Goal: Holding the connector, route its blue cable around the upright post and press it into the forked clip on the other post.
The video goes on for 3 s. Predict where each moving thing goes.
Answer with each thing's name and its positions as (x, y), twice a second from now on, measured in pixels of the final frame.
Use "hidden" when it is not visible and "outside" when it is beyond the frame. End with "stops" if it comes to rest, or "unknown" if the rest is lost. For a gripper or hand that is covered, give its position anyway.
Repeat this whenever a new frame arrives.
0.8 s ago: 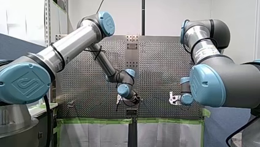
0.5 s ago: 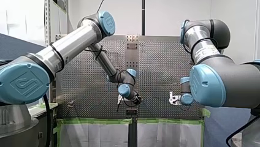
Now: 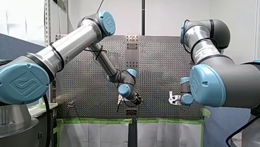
robot's left gripper: (139, 102) (140, 101) (139, 94) (136, 89) (132, 86) (128, 83) (123, 81)

